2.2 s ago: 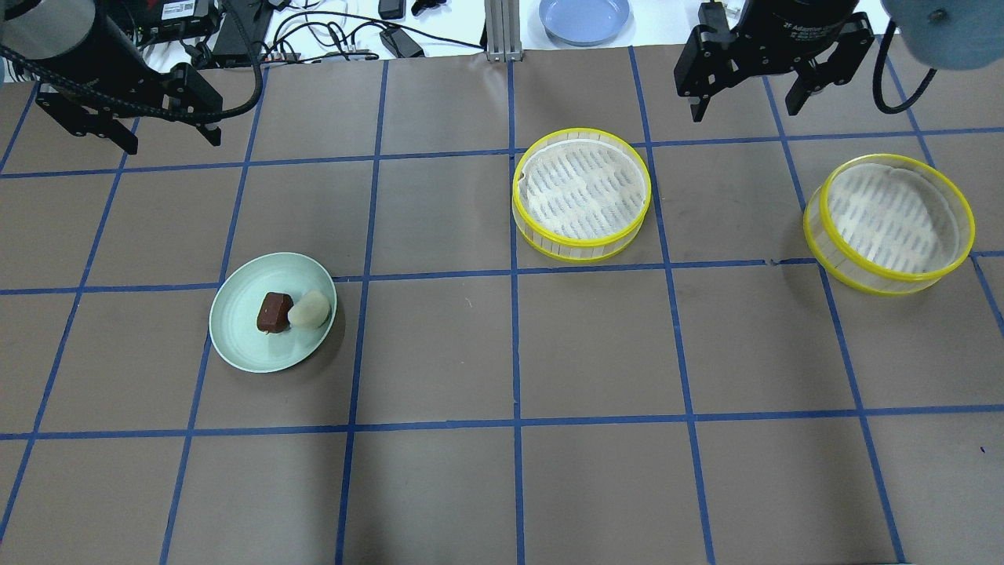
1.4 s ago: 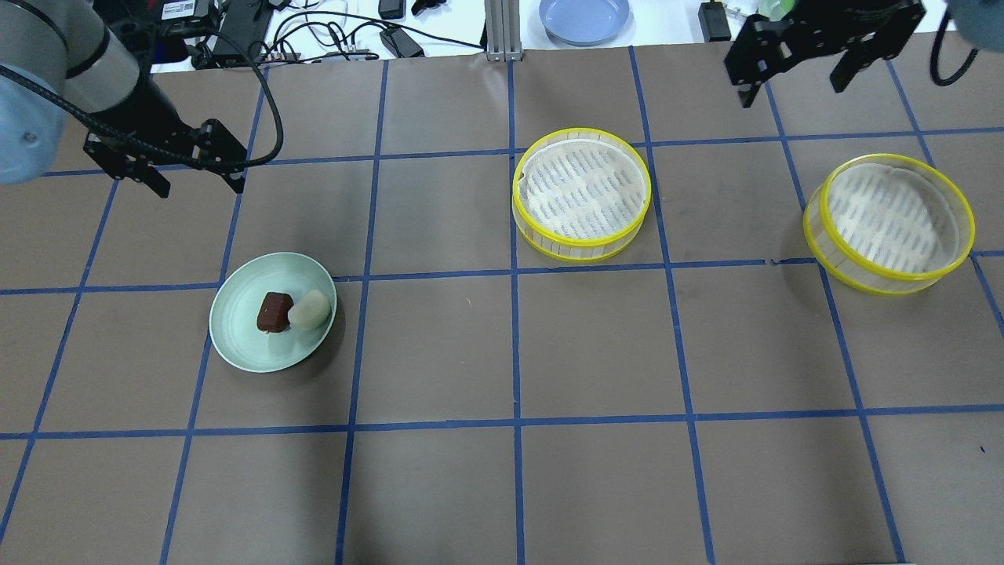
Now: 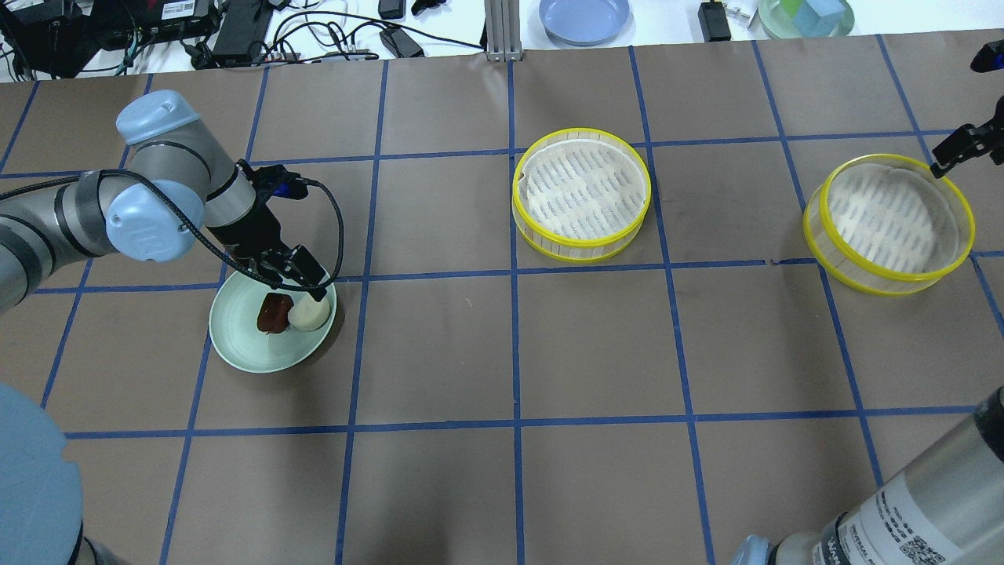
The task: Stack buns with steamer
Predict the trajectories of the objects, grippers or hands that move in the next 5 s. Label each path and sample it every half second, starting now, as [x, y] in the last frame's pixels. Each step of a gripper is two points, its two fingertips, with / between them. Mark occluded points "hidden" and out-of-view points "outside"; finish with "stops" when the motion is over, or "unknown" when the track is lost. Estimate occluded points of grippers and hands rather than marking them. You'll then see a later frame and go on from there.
white bun: [309, 311] [307, 302] [305, 293] [330, 254] [400, 189] [487, 174] [527, 179] [544, 173] [553, 164] [560, 157] [560, 157]
yellow-rimmed steamer basket: [888, 223] [888, 223] [888, 223] [887, 224] [889, 221] [895, 206] [893, 192] [885, 182] [875, 174] [836, 160] [719, 147]
robot's left gripper: [280, 287]/[321, 297] [295, 301]/[325, 308] [308, 303]/[312, 304] [318, 247]/[322, 246] [398, 180]/[401, 178] [487, 163]/[489, 161] [528, 178]/[529, 176] [531, 179]/[539, 164] [517, 189]/[539, 143] [476, 148]/[505, 97] [347, 159]/[397, 128]
robot's right gripper: [937, 172]/[993, 160] [926, 194]/[975, 185] [931, 209]/[969, 202] [938, 217]/[955, 214] [945, 214]/[950, 213] [957, 195]/[962, 194] [958, 183]/[964, 183] [957, 176]/[963, 175] [952, 173]/[958, 172] [910, 153]/[916, 153] [794, 145]/[800, 145]

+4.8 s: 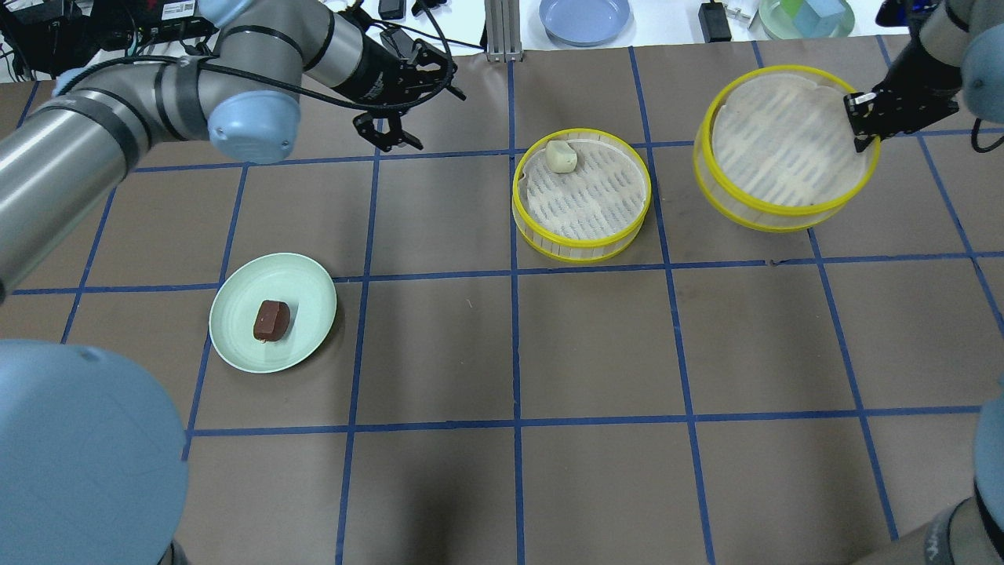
brown bun: [271, 320] [271, 320] [271, 320] [271, 320] [271, 320] [272, 316] [280, 281] [300, 228] [372, 183] [469, 152] [527, 150]
yellow-rimmed steamer basket: [786, 148] [646, 146] [615, 152] [598, 158] [582, 165] stops
robot's left gripper: [420, 145]/[459, 100] [272, 181]/[331, 162] [212, 243]/[270, 238] [239, 302]/[290, 304] [246, 320]/[291, 323] [269, 324]/[283, 325] [278, 290]/[286, 288] [299, 232]/[304, 229] [371, 181]/[375, 177] [477, 147]/[480, 141] [531, 153]/[533, 147]
robot's right gripper: [856, 147]/[862, 146] [718, 153]/[724, 153] [663, 178]/[668, 179] [648, 182]/[653, 183] [646, 181]/[651, 182] [649, 179]/[654, 180] [650, 180]/[655, 181] [642, 179]/[665, 184] [633, 165]/[689, 176] [666, 141]/[736, 149] [671, 133]/[753, 138]

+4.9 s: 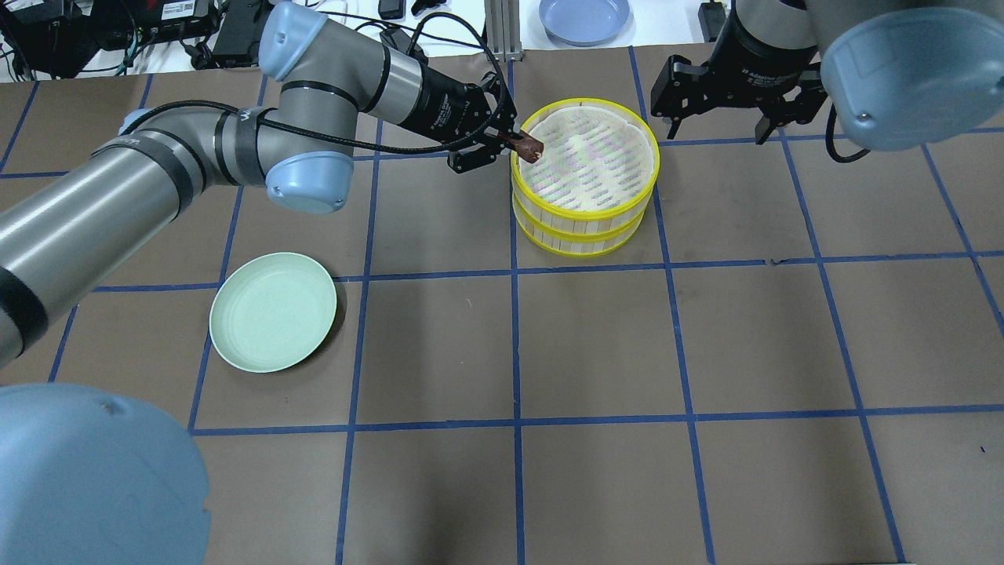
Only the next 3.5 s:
brown bun: [525, 148] [538, 157] [568, 158] stops
robot's left gripper: [525, 149]/[528, 143] [533, 165]/[541, 148] [531, 175]/[553, 126] [506, 134]/[538, 77] [396, 124]/[450, 95] [247, 155]/[318, 148] [172, 177]/[253, 169] [175, 196]/[256, 188]
robot's right gripper: [672, 133]/[752, 138] [677, 133]/[764, 135] [677, 138]/[764, 138] [679, 137]/[766, 137] [682, 135]/[768, 135] [693, 142]/[781, 140] [694, 150]/[782, 148] [694, 152]/[782, 150]

